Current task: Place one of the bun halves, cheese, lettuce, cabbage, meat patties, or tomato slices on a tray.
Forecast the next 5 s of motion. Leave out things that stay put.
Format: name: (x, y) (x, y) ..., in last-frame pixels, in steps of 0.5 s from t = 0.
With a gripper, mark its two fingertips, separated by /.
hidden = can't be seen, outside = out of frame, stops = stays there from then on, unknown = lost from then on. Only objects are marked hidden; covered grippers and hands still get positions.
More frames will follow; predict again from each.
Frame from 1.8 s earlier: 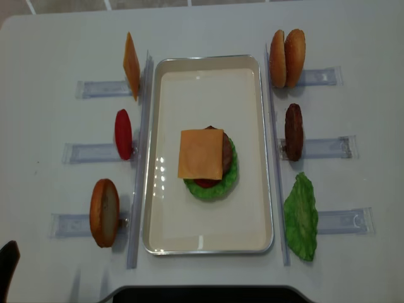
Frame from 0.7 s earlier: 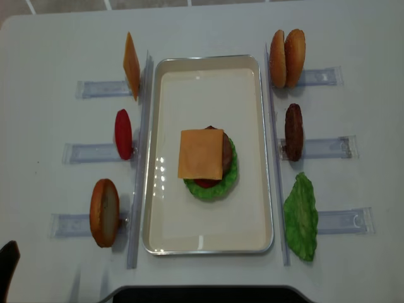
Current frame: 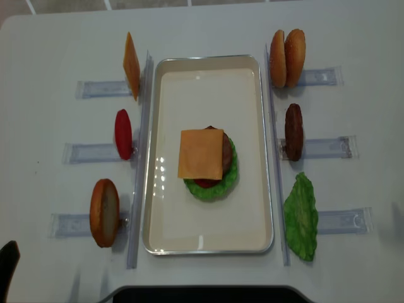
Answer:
right gripper: outside (381, 78)/(403, 78) (356, 45)/(384, 43) (310, 35)/(340, 30) (259, 49)/(288, 41) (262, 51)/(289, 41) (263, 56)/(287, 47) (268, 56)/(283, 50) (270, 57)/(283, 52) (269, 62)/(284, 55) (268, 63)/(284, 55)

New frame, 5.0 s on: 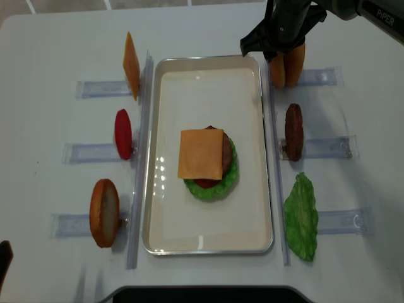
sesame bun top: (276, 59) (277, 59) (277, 57) (275, 56) (271, 55) (256, 68) (225, 99) (195, 129) (197, 135) (197, 142) (200, 146)
right gripper: (268, 62)/(284, 55) (265, 67)/(285, 58) (269, 58)/(284, 52) (270, 55)/(282, 50) (266, 56)/(280, 51) (252, 67)/(266, 63) (223, 98)/(236, 98) (196, 128)/(208, 130) (199, 132)/(212, 136) (198, 139)/(211, 141) (202, 141)/(215, 144)

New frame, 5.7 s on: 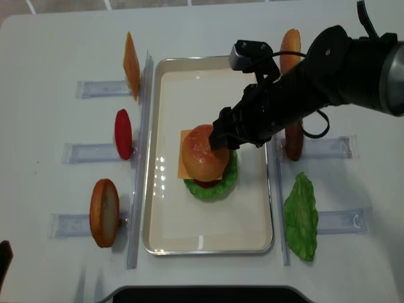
right gripper: (211, 145)/(223, 150) (279, 106)/(294, 109) (347, 67)/(364, 68) (385, 45)/(403, 45) outside outside outside outside outside outside outside

